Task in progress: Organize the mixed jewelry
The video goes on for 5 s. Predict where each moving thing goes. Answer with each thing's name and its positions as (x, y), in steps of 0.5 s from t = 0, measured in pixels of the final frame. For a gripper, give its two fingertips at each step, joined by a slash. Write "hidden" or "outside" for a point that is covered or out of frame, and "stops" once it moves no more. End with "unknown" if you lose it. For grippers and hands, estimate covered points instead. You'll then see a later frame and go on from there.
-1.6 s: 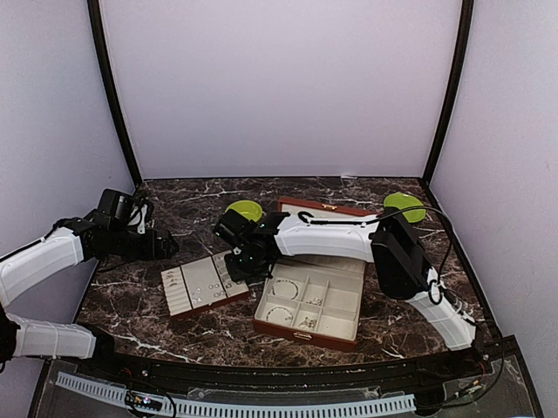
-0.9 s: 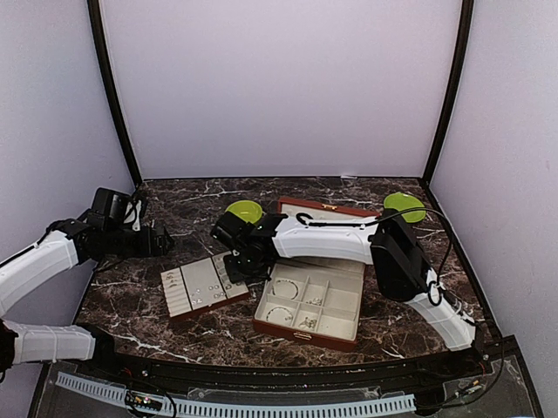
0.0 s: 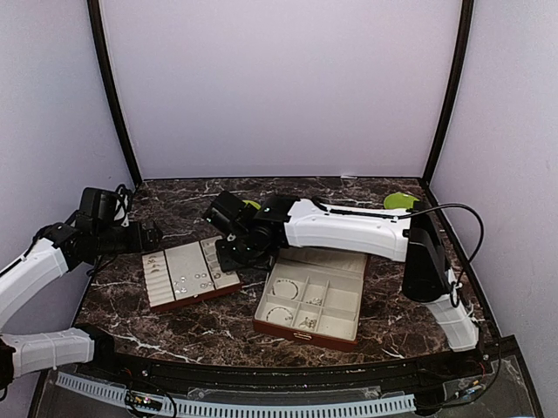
cream ring and earring tray: (192, 273) (213, 287) (234, 301) (260, 304) (289, 307) (309, 307) (320, 305) (318, 303) (313, 302) (306, 300) (300, 297)
robot's left gripper: (131, 239)/(161, 234) (128, 238)/(159, 233) (124, 238)/(156, 233) (124, 238)/(155, 233) (124, 238)/(155, 233) (124, 238)/(155, 233) (124, 238)/(155, 233) (122, 237)/(154, 232) stops
robot's right gripper: (231, 262)/(232, 262) (243, 267)/(243, 267) (280, 292)/(281, 292) (310, 297)/(310, 297) (341, 304)/(341, 304) (360, 305)/(361, 305) (370, 307)/(371, 307) (369, 306)/(370, 306) (360, 304)/(361, 304) (353, 305)/(353, 305) (339, 303)/(342, 304)

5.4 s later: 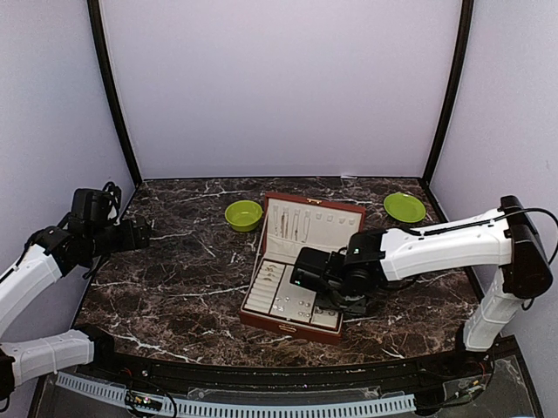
red-brown hinged jewelry box: (303, 269) (303, 269) (303, 269) (303, 269) (303, 269) (300, 278) (297, 292) (296, 297) stops
robot's left gripper: (118, 235)/(150, 229) (117, 234)/(149, 228) (116, 233)/(148, 227) (116, 232)/(147, 226) (115, 232)/(147, 227) (115, 232)/(147, 226) (130, 230)/(156, 227) (204, 250)/(222, 255) (255, 291)/(271, 301) (259, 304)/(274, 312) (249, 292)/(272, 304)
robot's right gripper: (330, 299)/(343, 302) (336, 283)/(361, 288) (347, 236)/(378, 245) (352, 200)/(373, 203) (342, 200)/(357, 202) (330, 220)/(342, 220) (327, 239)/(343, 237) (317, 280)/(338, 275) (303, 312)/(325, 305) (306, 324)/(328, 319) (300, 317)/(333, 311)

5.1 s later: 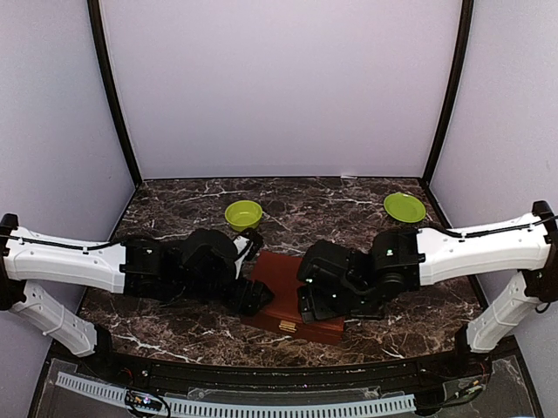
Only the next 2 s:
robot's left gripper: (247, 282)/(272, 295) (236, 232)/(263, 237) (159, 218)/(183, 213) (117, 233)/(144, 228) (122, 228)/(150, 226)
robot's right gripper: (300, 307)/(335, 302) (325, 227)/(358, 232) (397, 204)/(423, 213) (432, 208)/(456, 221) (433, 209)/(456, 221)

